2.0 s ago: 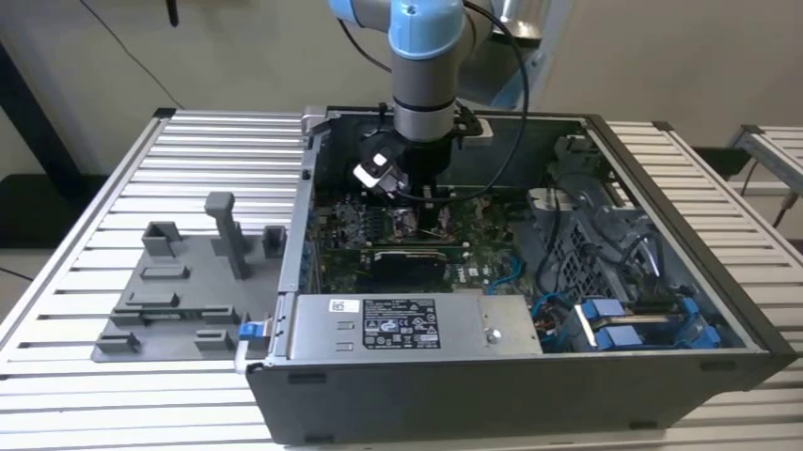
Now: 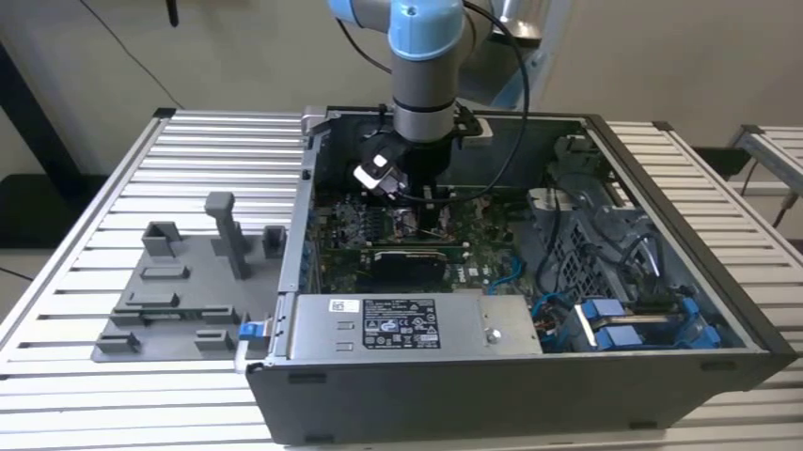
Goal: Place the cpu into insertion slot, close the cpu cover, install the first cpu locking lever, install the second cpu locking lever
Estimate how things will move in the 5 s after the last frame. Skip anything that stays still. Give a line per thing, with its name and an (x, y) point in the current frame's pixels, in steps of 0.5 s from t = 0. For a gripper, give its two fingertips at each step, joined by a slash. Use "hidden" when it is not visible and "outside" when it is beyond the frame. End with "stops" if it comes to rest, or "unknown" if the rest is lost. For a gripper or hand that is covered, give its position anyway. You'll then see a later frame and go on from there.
gripper: (423, 237)/(418, 216) (423, 237)/(418, 216) (423, 237)/(418, 217) (423, 237)/(418, 217) (423, 237)/(418, 216) (424, 235)/(418, 211) (425, 225)/(419, 201) (427, 213)/(421, 189) (428, 210)/(421, 186) (427, 208)/(422, 191) (426, 204)/(423, 196)

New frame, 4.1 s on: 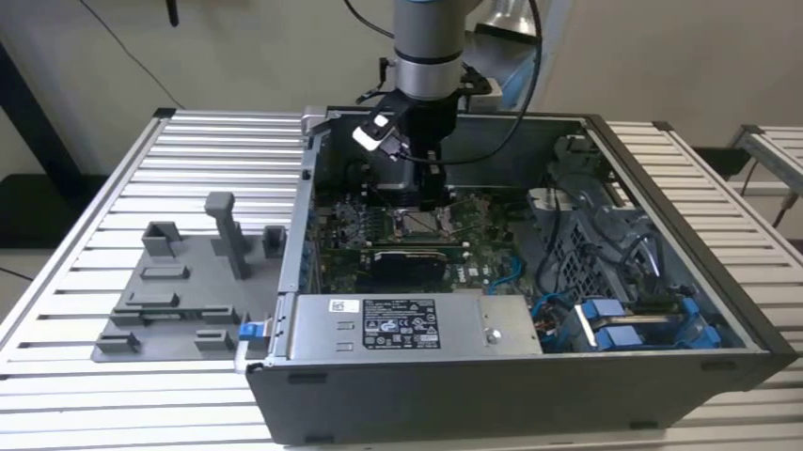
gripper: (428, 210)/(421, 186) (427, 208)/(422, 191) (425, 203)/(424, 197) (425, 200)/(425, 200) (430, 201)/(430, 201) (440, 203)/(440, 203) (449, 205)/(448, 204) (460, 205)/(460, 205) (464, 205)/(464, 205) (476, 205)/(475, 205) (489, 205)/(489, 205)

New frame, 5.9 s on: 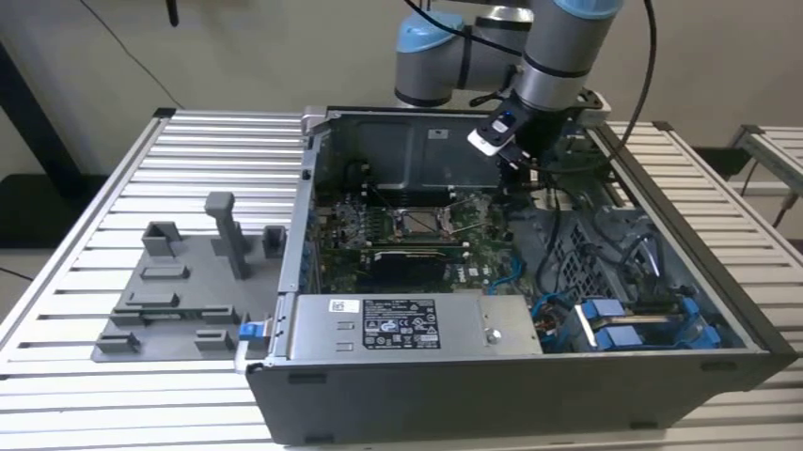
gripper: (503, 201)/(503, 201) (501, 200)/(501, 200) (500, 202)/(500, 202) (499, 203)/(499, 203) (498, 205)/(498, 204) (498, 205)/(498, 205) (497, 209)/(497, 208) (495, 213)/(495, 213) (494, 215)/(494, 214) (492, 215)/(492, 214) (487, 214)/(487, 214)

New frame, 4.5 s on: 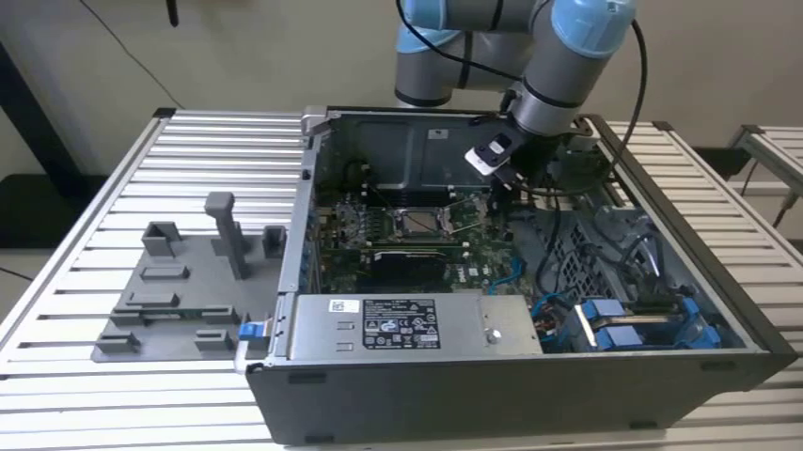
metal CPU cover frame: (465, 215) (464, 214) (463, 212) (462, 210) (461, 209) (459, 208) (456, 207) (450, 206) (443, 207) (432, 214) (422, 222)
gripper: (492, 215)/(492, 214) (487, 214)/(487, 214) (485, 211)/(485, 211) (484, 207)/(483, 207) (483, 203)/(483, 202) (483, 200)/(482, 200) (478, 199)/(478, 199) (470, 198)/(470, 198) (456, 197)/(456, 197) (447, 197)/(446, 197) (445, 197)/(445, 197)

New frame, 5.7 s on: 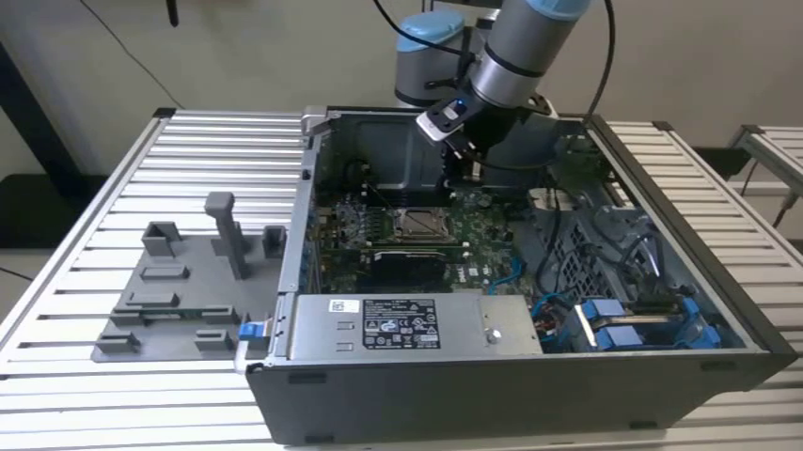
gripper: (443, 195)/(443, 195) (439, 192)/(439, 192) (434, 189)/(434, 189) (429, 186)/(429, 186) (426, 184)/(426, 184) (421, 182)/(421, 182) (416, 181)/(416, 180) (412, 180)/(412, 180) (406, 179)/(406, 179) (401, 178)/(401, 177) (396, 176)/(396, 176)

